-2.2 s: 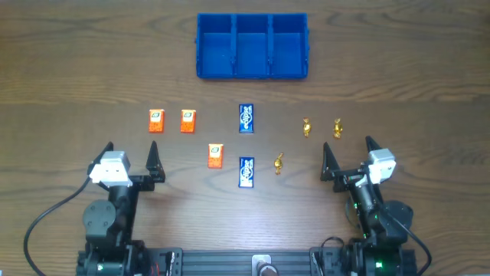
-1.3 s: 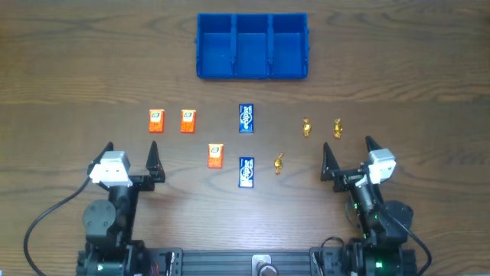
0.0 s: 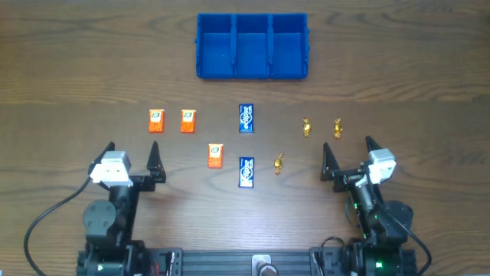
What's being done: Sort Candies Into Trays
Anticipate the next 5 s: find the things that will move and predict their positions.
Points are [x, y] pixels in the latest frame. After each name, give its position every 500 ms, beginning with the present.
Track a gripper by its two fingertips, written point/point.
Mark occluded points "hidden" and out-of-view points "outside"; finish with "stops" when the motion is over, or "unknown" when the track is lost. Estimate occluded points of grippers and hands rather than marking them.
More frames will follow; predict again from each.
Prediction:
orange Tic Tac box: [156, 121] [156, 121] [156, 121] [156, 121] [156, 121] [156, 121] hidden hidden hidden hidden [220, 47]
robot's left gripper: [118, 137]/[159, 141] [78, 156]/[131, 159] [105, 96]/[150, 97] [136, 100]/[172, 102] [146, 108]/[179, 110] [149, 112]/[174, 114] [155, 112]/[168, 113] [155, 48]/[169, 48] [209, 22]/[222, 23] [208, 22]/[222, 22] [204, 28]/[231, 29]

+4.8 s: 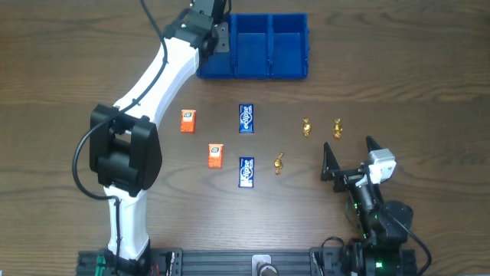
orange Tic Tac box: [188, 121] [188, 121] [188, 121] hidden [188, 121] hidden hidden [196, 47] hidden hidden hidden
robot's left gripper: [210, 28]/[224, 28] [181, 15]/[218, 15] [173, 104]/[204, 105] [180, 112]/[208, 114] [181, 115]/[208, 117] [183, 115]/[203, 116] [190, 111]/[202, 112] [206, 14]/[222, 16] [204, 31]/[216, 31] [206, 32]/[230, 32] [214, 62]/[253, 69]

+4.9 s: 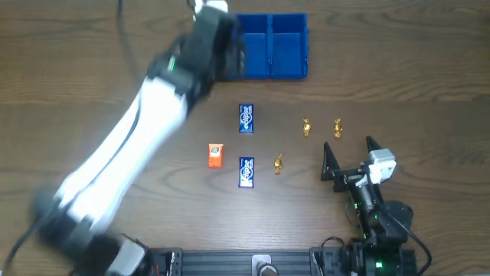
orange Tic Tac box: [215, 156] hidden hidden hidden hidden hidden hidden hidden [219, 63] stops
robot's left gripper: [211, 42]/[247, 46] [198, 148]/[229, 150] [205, 152]/[234, 155] [210, 154]/[230, 156] [216, 153]/[227, 154] [207, 31]/[223, 31] [207, 34]/[219, 33] [213, 38]/[225, 38] outside [72, 126]/[130, 134] [115, 138]/[157, 143]

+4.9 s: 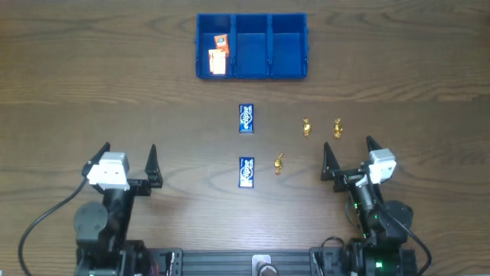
robot's right gripper: [327, 144]/[366, 137] [327, 144]/[366, 137] [327, 143]/[367, 135] [313, 128]/[350, 115] [251, 145]/[285, 135] [230, 177]/[265, 171] [233, 174]/[262, 172] [241, 172]/[255, 172] [233, 140]/[244, 140] [245, 27]/[257, 26] [242, 35]/[262, 34]

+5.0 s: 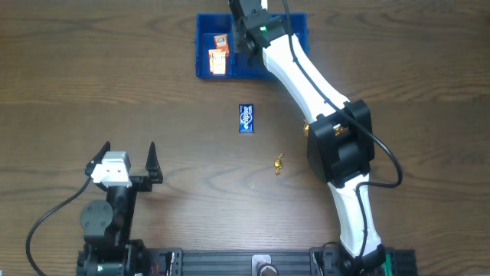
blue Eclipse gum pack: [246, 118] [246, 118] [246, 118] [245, 119] [244, 120] hidden hidden hidden [250, 59] stops
robot's right gripper: [242, 35]/[262, 34] [229, 66]/[253, 63] [235, 117]/[255, 115] [242, 121]/[249, 121] [234, 75]/[244, 74] [246, 25]/[256, 25] [240, 37]/[258, 37] [241, 50]/[283, 45] [265, 134]/[303, 133] [265, 161]/[298, 162] [268, 166]/[286, 167]

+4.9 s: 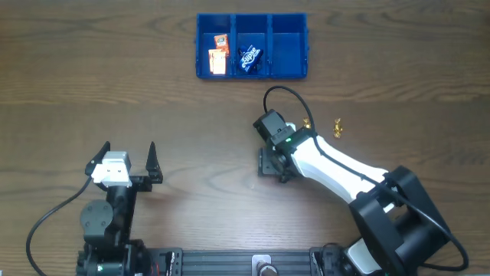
robot's right gripper: [266, 166]/[289, 167] [272, 166]/[283, 166] [275, 163]/[283, 163] [277, 156]/[281, 156] [298, 32]/[303, 33] [288, 39]/[292, 40] [286, 43]/[306, 44] [302, 113]/[322, 114] [298, 125]/[316, 127] [303, 125]/[309, 126] [294, 89]/[299, 89]

